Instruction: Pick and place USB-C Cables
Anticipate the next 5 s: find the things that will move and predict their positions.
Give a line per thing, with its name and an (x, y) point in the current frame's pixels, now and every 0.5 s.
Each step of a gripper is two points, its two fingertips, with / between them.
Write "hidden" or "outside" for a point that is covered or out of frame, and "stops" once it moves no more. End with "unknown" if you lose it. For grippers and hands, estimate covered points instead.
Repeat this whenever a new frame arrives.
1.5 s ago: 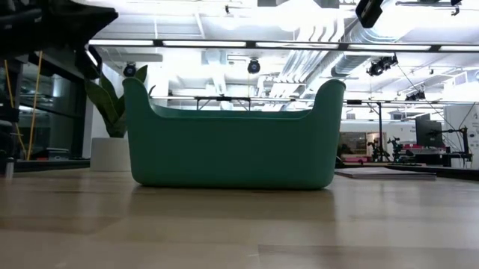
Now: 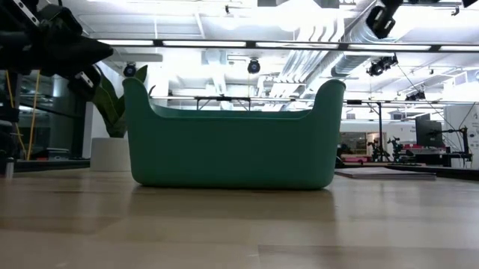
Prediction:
robot's right gripper: outside outside outside (390, 9)/(390, 10) (391, 34)/(391, 34) (390, 58)/(390, 58) stops

